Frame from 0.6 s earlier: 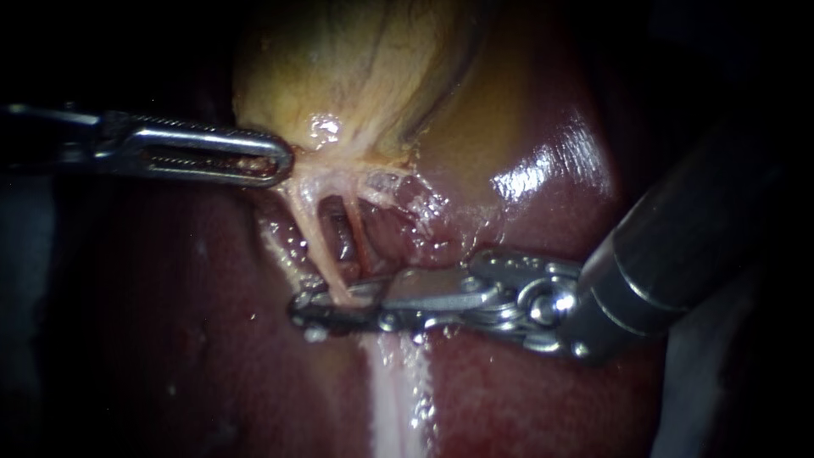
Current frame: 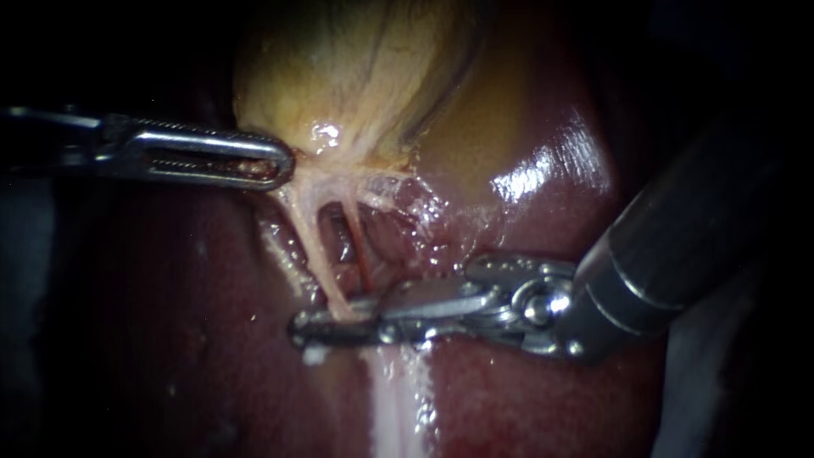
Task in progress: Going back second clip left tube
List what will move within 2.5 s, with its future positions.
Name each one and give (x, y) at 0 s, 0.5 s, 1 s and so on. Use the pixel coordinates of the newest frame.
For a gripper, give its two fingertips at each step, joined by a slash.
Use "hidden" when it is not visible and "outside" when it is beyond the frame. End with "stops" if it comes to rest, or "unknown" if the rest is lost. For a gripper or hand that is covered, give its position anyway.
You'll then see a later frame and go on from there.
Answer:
white surgical clip: (337, 340) (340, 314) (342, 312) (342, 313) (347, 317) (359, 327)
pale tube (cystic duct): (318, 258) (321, 251) (323, 250) (323, 251) (333, 254) (359, 266)
thin reddish tube (cystic artery): (360, 256) (375, 246) (371, 251) (368, 254) (374, 257) (390, 266)
left gripper: (294, 162)/(290, 172) (293, 159)/(289, 170) (293, 160)/(289, 170) (293, 160)/(289, 170) (305, 163)/(301, 173) (345, 177)/(340, 187)
right gripper: (294, 322)/(293, 337) (310, 288)/(300, 341) (376, 262)/(364, 326) (452, 232)/(447, 308) (487, 219)/(488, 302) (492, 220)/(493, 304)

